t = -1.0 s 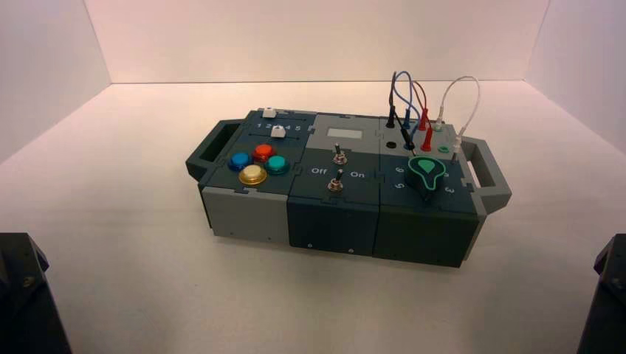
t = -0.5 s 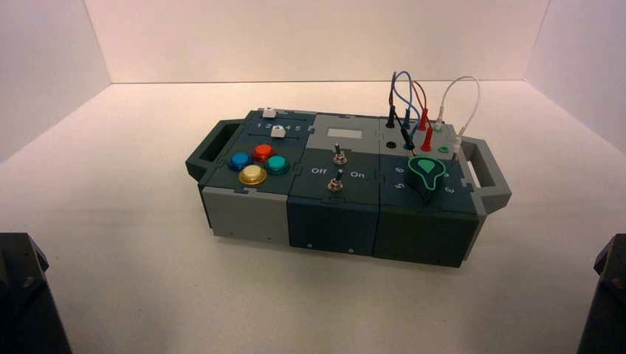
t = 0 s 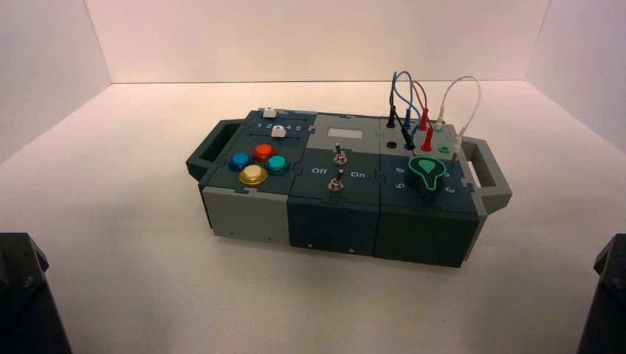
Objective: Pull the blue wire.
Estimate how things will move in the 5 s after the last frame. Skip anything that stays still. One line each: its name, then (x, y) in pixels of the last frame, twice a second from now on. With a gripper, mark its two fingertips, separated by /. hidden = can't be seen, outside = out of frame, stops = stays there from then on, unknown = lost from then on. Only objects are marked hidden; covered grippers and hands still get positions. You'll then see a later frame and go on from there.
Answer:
robot's left gripper: outside (221, 29)/(221, 29) (279, 62)/(279, 62) (305, 81)/(306, 81) (310, 90)/(311, 90) (314, 85)/(315, 85) (317, 79)/(317, 79) (319, 75)/(319, 75) (318, 76)/(318, 76) (319, 72)/(320, 72) (323, 63)/(324, 63)
robot's right gripper: outside outside (491, 49)/(491, 49) (483, 84)/(484, 85) (431, 109)/(462, 123) (413, 120)/(442, 131) (405, 118)/(434, 126) (408, 124)/(436, 131) (411, 129)/(439, 135) (405, 128)/(432, 133) (399, 129)/(426, 133)

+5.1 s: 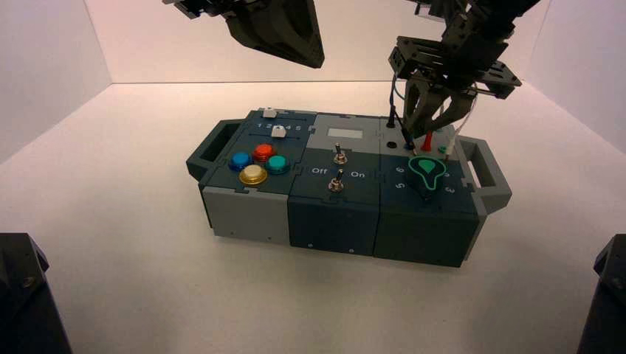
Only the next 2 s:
robot's right gripper: (398, 129)/(425, 133) (405, 133)/(416, 135) (411, 129)/(419, 130) (406, 104)/(414, 106) (401, 109)/(409, 110)

